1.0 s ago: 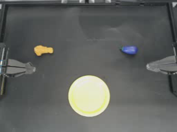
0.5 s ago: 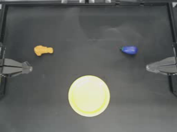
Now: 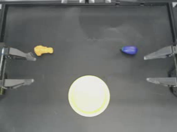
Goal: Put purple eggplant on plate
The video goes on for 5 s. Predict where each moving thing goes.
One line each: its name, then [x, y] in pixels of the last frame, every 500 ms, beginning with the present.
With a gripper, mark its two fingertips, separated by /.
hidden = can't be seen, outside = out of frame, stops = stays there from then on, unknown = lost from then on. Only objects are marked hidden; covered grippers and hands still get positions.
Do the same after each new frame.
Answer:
purple eggplant: [129, 50] [129, 50] [129, 50] [129, 50] [129, 50] [129, 50] [129, 50] [127, 52] [118, 65] [108, 77] [99, 88]
left gripper: [36, 59]/[33, 80] [40, 59]/[38, 82] [40, 59]/[39, 81] [41, 58]/[40, 80] [41, 58]/[40, 79] [42, 57]/[41, 77] [43, 57]/[43, 78] [43, 57]/[43, 78] [43, 57]/[43, 77] stops
right gripper: [144, 58]/[147, 79] [146, 39]/[144, 59] [141, 39]/[140, 57] [137, 39]/[135, 55] [132, 38]/[131, 53] [131, 41]/[129, 55] [129, 42]/[127, 56] [128, 48]/[126, 57] [118, 60]/[117, 69] [108, 73]/[108, 82] [99, 84]/[100, 93]

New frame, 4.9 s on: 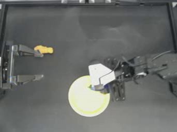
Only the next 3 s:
purple eggplant: [100, 87] [92, 91] [89, 92] [88, 93] [89, 92] stops
right gripper: [100, 84]/[101, 92] [92, 88]/[93, 96] [91, 91]/[92, 99] [91, 91]/[92, 99] [89, 88]/[92, 104] [91, 86]/[94, 102] [93, 84]/[96, 100]

